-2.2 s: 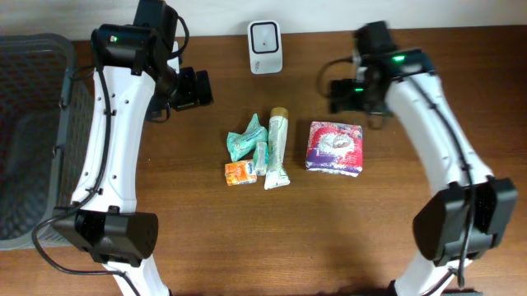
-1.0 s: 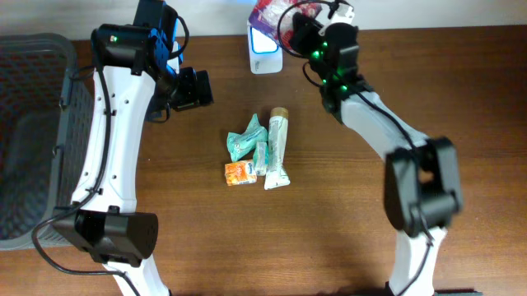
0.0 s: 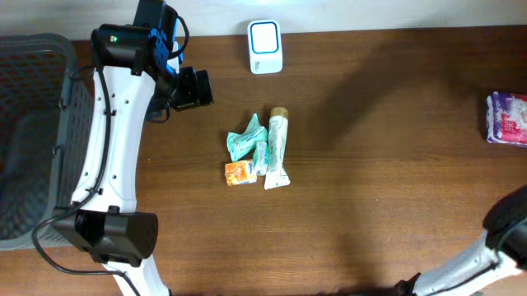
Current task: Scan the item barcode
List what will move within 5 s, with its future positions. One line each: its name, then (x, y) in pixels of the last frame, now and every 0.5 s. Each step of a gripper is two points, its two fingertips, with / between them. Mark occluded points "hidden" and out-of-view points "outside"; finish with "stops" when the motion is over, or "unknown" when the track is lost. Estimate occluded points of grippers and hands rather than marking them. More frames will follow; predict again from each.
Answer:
white tube with gold cap: (278, 149) (278, 149) (277, 151) (276, 152) (274, 154) (275, 122) (278, 73) (281, 79) (297, 99) (338, 139) (330, 155)
small teal tissue pack: (261, 158) (261, 158) (254, 161) (247, 164) (241, 166) stops
small orange tissue pack: (240, 173) (240, 173) (235, 177) (229, 181) (225, 184) stops
crumpled teal pouch: (245, 139) (245, 139) (238, 141) (231, 144) (226, 146) stops
robot's right gripper: outside (284, 134)/(313, 134) (270, 147)/(285, 147) (275, 143)/(281, 144) (263, 153)/(280, 151) (264, 159)/(264, 159) (272, 74)/(272, 74) (273, 77)/(273, 77) (281, 87)/(281, 88) (350, 148)/(352, 148) (296, 147)/(314, 141)

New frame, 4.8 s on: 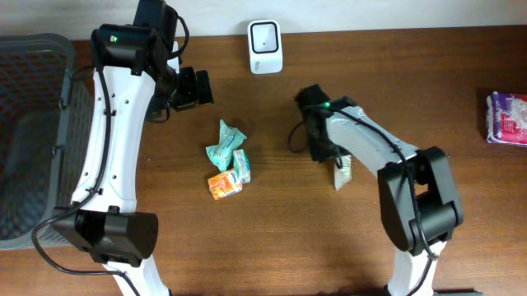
white tube with gold cap: (338, 156) (318, 152) (316, 148) (287, 89) (317, 64) (436, 89) (475, 126) (483, 141) stops
small teal tissue pack: (241, 166) (241, 166) (241, 166) (241, 166) (241, 166) (241, 166) (241, 166) (241, 166) (244, 166) (252, 166) (253, 166)
robot's right gripper: (328, 154)/(342, 151) (317, 134)/(344, 129) (315, 145)/(316, 145) (277, 35)/(277, 35) (271, 55)/(271, 55) (436, 58)/(436, 58) (483, 112)/(503, 120) (274, 127)/(292, 125) (233, 165)/(249, 164) (255, 166)/(269, 164) (249, 168)/(264, 166)

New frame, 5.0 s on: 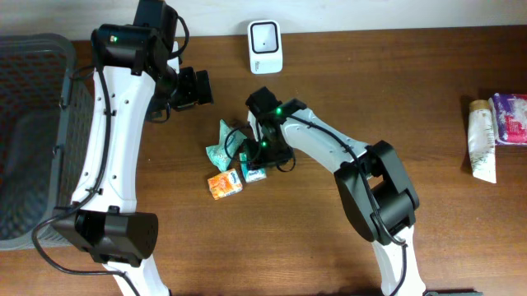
small teal tissue pack: (253, 166) (266, 156) (272, 139) (278, 122) (283, 108) hidden hidden hidden hidden hidden (524, 173)
robot's right gripper: (249, 168)/(264, 166) (268, 158)/(268, 158) (286, 101)/(286, 101) (286, 98)/(286, 98) (287, 121)/(287, 121) (287, 37)/(287, 37) (274, 23)/(274, 23) (272, 35)/(273, 35) (359, 31)/(359, 31) (524, 117)/(524, 117) outside

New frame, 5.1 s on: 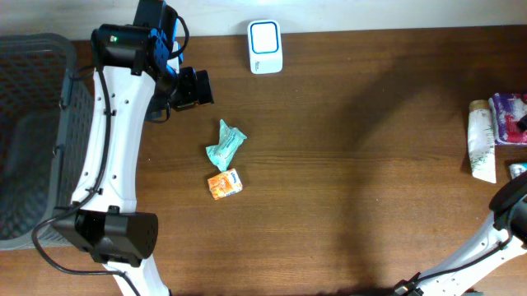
small orange tissue pack: (225, 184) (225, 184) (225, 184) (225, 184) (225, 184) (250, 187) (251, 186) (275, 192) (276, 181) (279, 167) (283, 150)
robot's left gripper: (163, 113)/(207, 102) (163, 113)/(207, 102) (163, 113)/(207, 102) (190, 136)/(234, 132) (202, 180)/(239, 191) (247, 197)/(280, 199) (239, 153)/(272, 168) (262, 198)/(287, 207) (258, 198)/(268, 199) (280, 139)/(291, 140) (186, 139)/(227, 135)
robot's right gripper: (522, 131)/outside (445, 82)/(454, 96) (329, 102)/(364, 105) (362, 98)/(398, 105) stops

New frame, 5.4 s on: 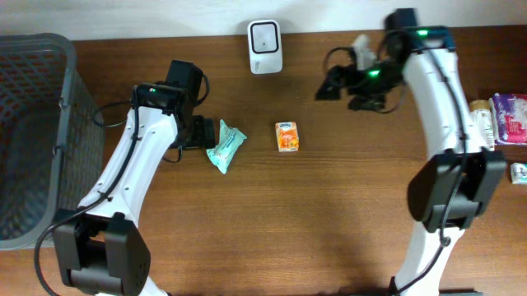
small orange tissue pack: (287, 136) (287, 136) hidden (289, 124) (296, 151) (298, 151) (298, 145) (294, 109) (297, 91) (312, 135) (316, 141)
robot's left gripper: (161, 147)/(203, 143) (152, 154)/(194, 151) stops
robot's right gripper: (318, 97)/(347, 106) (269, 135)/(288, 134) (271, 142)/(288, 139) (285, 128)/(285, 128) (326, 148)/(329, 149) (298, 143)/(321, 147) (300, 153)/(309, 154) (300, 115)/(300, 115) (300, 86)/(300, 86) (325, 142)/(332, 146) (310, 139)/(327, 139)

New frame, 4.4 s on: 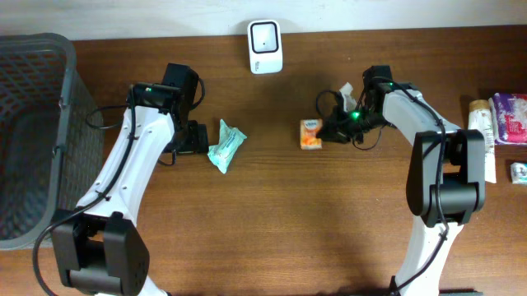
small orange tissue pack: (311, 134) (316, 141) (315, 143) (312, 113) (301, 99) (283, 110) (280, 70) hidden hidden hidden (512, 155)
robot's right gripper: (319, 137)/(320, 137) (315, 132)/(334, 133) (317, 147)/(318, 147) (310, 105)/(310, 105) (307, 103)/(307, 103) (287, 112)/(287, 112) (296, 82)/(296, 82) (277, 35)/(277, 35) (279, 40)/(279, 40) (493, 102)/(494, 102) (512, 133)/(522, 145)

